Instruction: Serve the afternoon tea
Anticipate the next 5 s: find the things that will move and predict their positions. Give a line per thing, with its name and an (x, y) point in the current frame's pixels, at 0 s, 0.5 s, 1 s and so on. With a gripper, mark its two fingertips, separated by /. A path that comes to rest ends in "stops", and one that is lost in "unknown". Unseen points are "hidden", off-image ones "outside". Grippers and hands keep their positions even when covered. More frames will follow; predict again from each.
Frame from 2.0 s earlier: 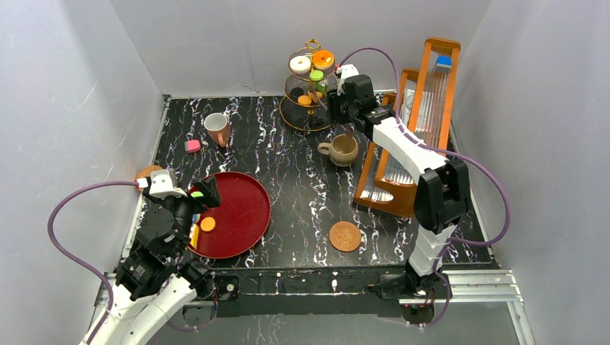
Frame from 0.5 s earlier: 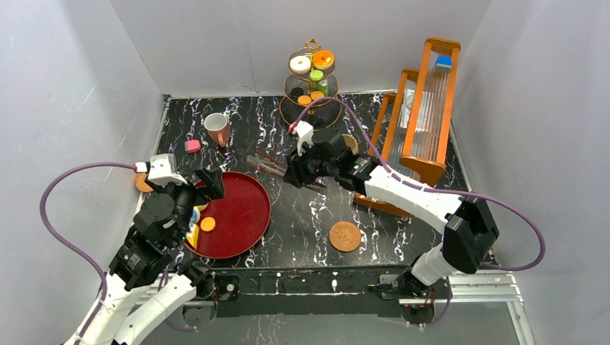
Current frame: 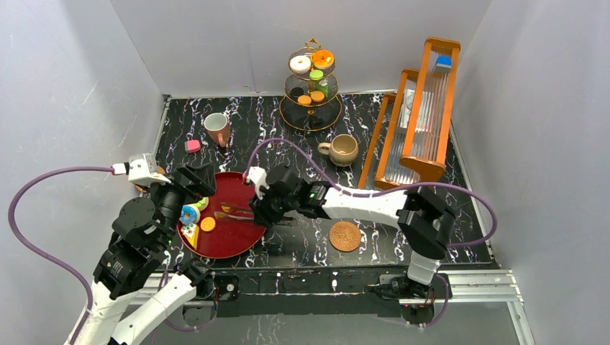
metal tongs: (254, 216) (243, 223) (244, 226) (249, 220) (263, 190) (293, 150) (305, 128) (306, 116) stops
round orange cookie: (208, 224) (208, 224) (208, 223) (213, 212) (233, 179) (271, 130) (284, 101) (289, 91) (292, 86) stops
robot's left gripper: (184, 166)/(212, 161) (181, 166)/(209, 160) (179, 167)/(207, 161) (179, 167)/(206, 161) (190, 168)/(220, 164) (206, 172)/(236, 172) (213, 174)/(242, 176) stops
robot's right gripper: (254, 223)/(260, 213) (242, 232)/(248, 220) (243, 234)/(249, 221) (245, 230)/(250, 220) (259, 195)/(266, 186) (291, 152)/(301, 147) (296, 125)/(306, 121) (298, 115)/(308, 113) (298, 108)/(308, 107) (297, 105)/(310, 104) (298, 110)/(309, 108)

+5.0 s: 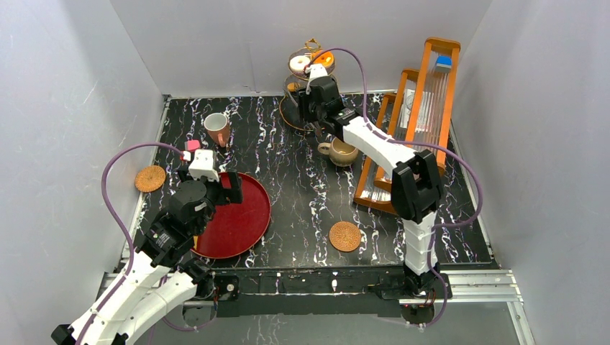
metal tongs: (308, 113) (296, 132) (271, 176) (248, 204) (234, 219) (229, 219) (227, 221) (226, 223) (232, 212) (248, 190) (286, 162)
blue donut: hidden hidden hidden (189, 214) (189, 214) (189, 214) (189, 214) (189, 214) (194, 201) (211, 176) (256, 144)
robot's left gripper: (210, 174)/(240, 177) (205, 174)/(235, 175) (190, 176)/(221, 173) (179, 178)/(210, 173) (176, 179)/(207, 173) (176, 179)/(208, 173) (177, 178)/(208, 172) (177, 178)/(208, 173) (178, 178)/(209, 173) (182, 178)/(213, 173) (185, 177)/(216, 173)
robot's right gripper: (298, 111)/(309, 109) (290, 135)/(300, 130) (266, 182)/(274, 175) (241, 209)/(248, 204) (228, 223)/(236, 218) (224, 221)/(233, 216) (224, 225)/(232, 219) (224, 225)/(231, 221) (229, 225)/(235, 221) (249, 194)/(254, 191) (290, 157)/(296, 156)

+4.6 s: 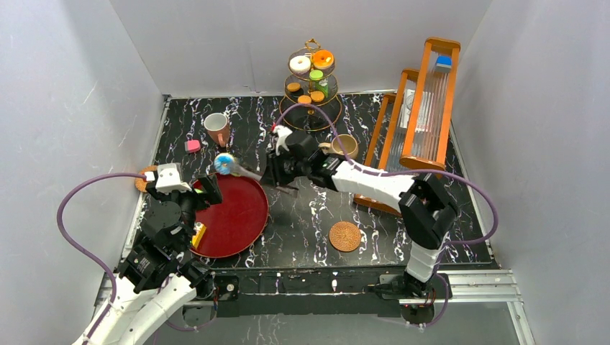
metal tongs: (259, 177) (295, 156) (314, 142) (313, 137) (312, 134) (312, 132) (313, 135) (315, 142) (303, 155) (275, 176) (250, 192)
blue donut: (224, 163) (267, 138) (292, 122) (294, 118) (295, 115) stops
robot's right gripper: (260, 182)/(266, 180) (300, 152)/(307, 151) (312, 141)/(319, 142) (310, 137)/(317, 138) (309, 129)/(315, 131) (306, 129)/(314, 132) (308, 131)/(317, 134) (310, 136)/(319, 138) (297, 159)/(306, 157) (265, 180)/(273, 172) (243, 204)/(248, 193)

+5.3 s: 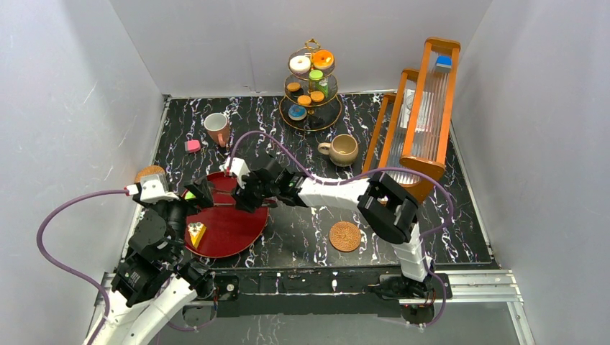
metal tongs: (238, 199) (232, 197) (231, 199) (231, 202) (236, 204) (254, 198) (283, 175) (312, 152) (321, 142) (321, 138) (321, 136)
green donut: (195, 198) (195, 198) (195, 198) (195, 198) (200, 200) (220, 195) (255, 165) (290, 136) (304, 124) (307, 121) (309, 120)
robot's right gripper: (235, 208)/(240, 195) (231, 205)/(235, 191) (230, 206)/(235, 193) (229, 210)/(234, 196) (231, 210)/(235, 199) (245, 209)/(249, 198) (265, 179)/(271, 171) (308, 148)/(316, 143) (314, 136)/(323, 133) stops

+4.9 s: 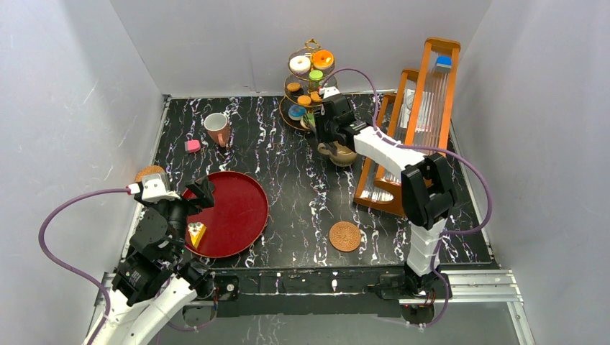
metal tongs: (321, 136) (322, 134) (323, 134) (325, 133) (324, 134) (322, 136) (322, 136) (316, 150) (272, 175) (242, 198) (237, 199)
robot's left gripper: (175, 180)/(205, 175) (175, 180)/(205, 175) (175, 180)/(205, 175) (175, 180)/(205, 175) (175, 180)/(205, 175) (175, 180)/(205, 175) (175, 180)/(205, 175) (175, 180)/(205, 175) (176, 180)/(206, 174) (164, 178)/(193, 170) (162, 178)/(191, 170)
robot's right gripper: (317, 135)/(326, 133) (317, 133)/(328, 131) (317, 134)/(330, 131) (319, 132)/(333, 130) (318, 135)/(331, 132) (317, 135)/(331, 132) (316, 134)/(329, 131) (306, 154)/(318, 149) (266, 181)/(276, 174) (240, 203)/(249, 193) (235, 205)/(245, 195)

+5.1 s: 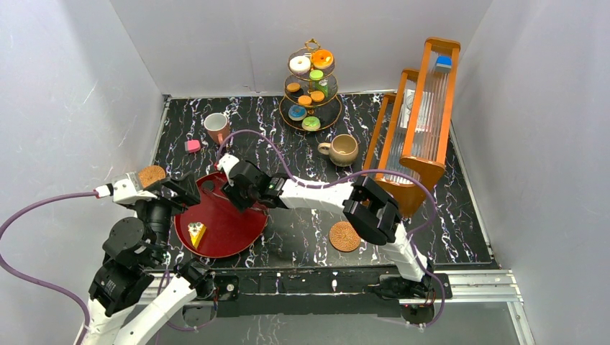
metal tongs: (235, 199) (235, 202) (240, 196) (262, 173) (299, 150) (319, 140) (329, 134) (332, 128) (331, 124) stops
dark chocolate cookie: (208, 188) (209, 186) (214, 182) (240, 157) (280, 134) (305, 126) (317, 119) hidden hidden hidden (320, 111)
robot's left gripper: (162, 178)/(192, 169) (167, 176)/(196, 168) (173, 174)/(203, 167) (181, 177)/(211, 172) stops
robot's right gripper: (233, 204)/(243, 194) (233, 206)/(241, 197) (238, 202)/(245, 194) (258, 174)/(266, 167) (296, 149)/(305, 144) (321, 138)/(331, 135) (329, 132)/(338, 131) (328, 126)/(337, 124) (325, 117)/(334, 116) stops

